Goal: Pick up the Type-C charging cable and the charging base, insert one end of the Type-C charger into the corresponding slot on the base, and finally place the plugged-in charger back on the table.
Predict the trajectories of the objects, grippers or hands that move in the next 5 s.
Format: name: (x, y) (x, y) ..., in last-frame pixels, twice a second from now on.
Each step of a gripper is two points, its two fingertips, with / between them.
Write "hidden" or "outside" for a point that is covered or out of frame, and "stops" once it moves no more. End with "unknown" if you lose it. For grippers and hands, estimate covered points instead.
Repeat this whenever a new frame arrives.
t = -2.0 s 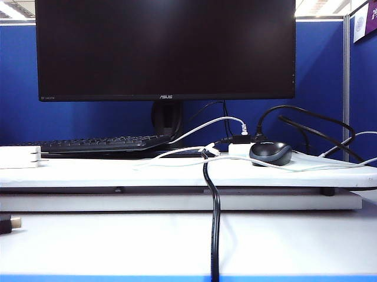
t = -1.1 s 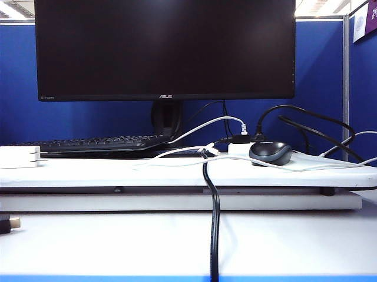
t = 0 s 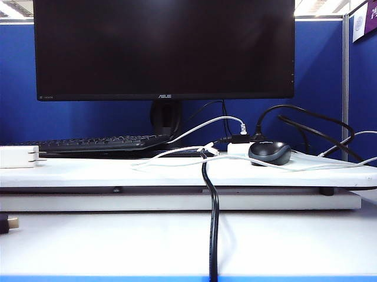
white charging base: (18, 157) (18, 157) (18, 157) (18, 157) (18, 157) (9, 155) stops
robot's left gripper: outside (24, 43)/(25, 42) (21, 102)/(22, 108) (13, 133)/(10, 141) (20, 152)/(16, 161) (16, 164)/(12, 173) (3, 159)/(6, 168) (1, 149)/(10, 154) outside/(7, 166) outside/(9, 170) (1, 173)/(6, 176)

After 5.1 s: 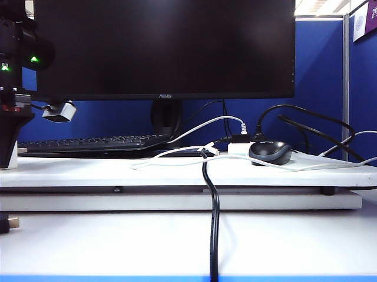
white charging base: (6, 155) (12, 152) (78, 67) (111, 5) hidden hidden hidden hidden hidden hidden hidden
white Type-C cable: (245, 158) (245, 158) (245, 158) (245, 158) (245, 158) (245, 158) (245, 158) (244, 158) (226, 141) (220, 101) (215, 97)
robot's left gripper: (1, 173)/(6, 176) (12, 169)/(19, 170) (106, 66)/(113, 54) (128, 7)/outside outside outside outside outside outside outside outside
robot's right gripper: outside outside outside (218, 62)/(218, 62) (218, 127)/(227, 123) (205, 154)/(214, 149) (206, 156)/(214, 151) (205, 164)/(212, 159) (210, 119)/(211, 118) (198, 7)/(199, 8) outside

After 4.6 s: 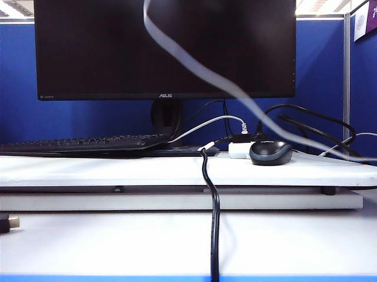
white Type-C cable: (227, 86) (212, 100) (198, 114) (228, 165) (249, 165) stops
robot's right gripper: outside outside (210, 6)/(211, 8) (224, 143)/(226, 143) (209, 160)/(245, 160) (204, 159)/(232, 159) (205, 160)/(227, 156) (212, 169)/(232, 163) (210, 169)/(227, 164) (204, 171)/(221, 166) (201, 171)/(218, 166)

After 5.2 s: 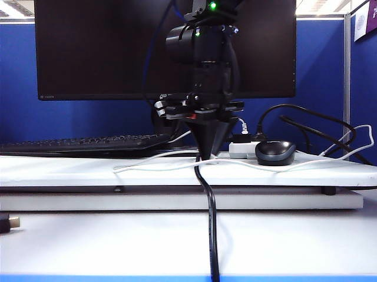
white Type-C cable: (247, 164) (250, 165) (227, 157) (233, 112) (251, 101) (269, 104) (286, 105) (279, 104) (295, 93) (313, 82) (320, 78)
robot's right gripper: (204, 170)/(211, 167) (212, 168)/(214, 168) (205, 115)/(207, 115) outside outside outside outside outside outside outside outside

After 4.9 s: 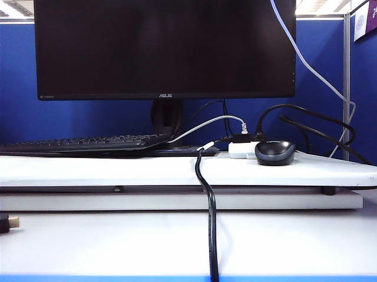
white Type-C cable: (320, 78) (320, 78) (311, 80) (295, 84) (280, 88) (309, 78) (290, 79) (280, 83) (275, 84) (273, 84) (269, 88)

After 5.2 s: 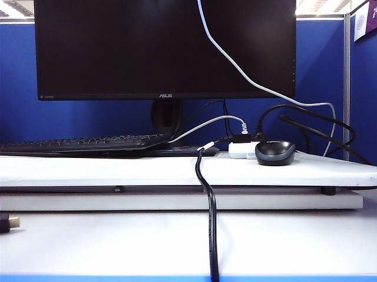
white Type-C cable: (268, 90) (270, 87) (273, 83) (287, 76) (287, 75) (282, 77) (284, 76) (284, 76) (281, 77) stops

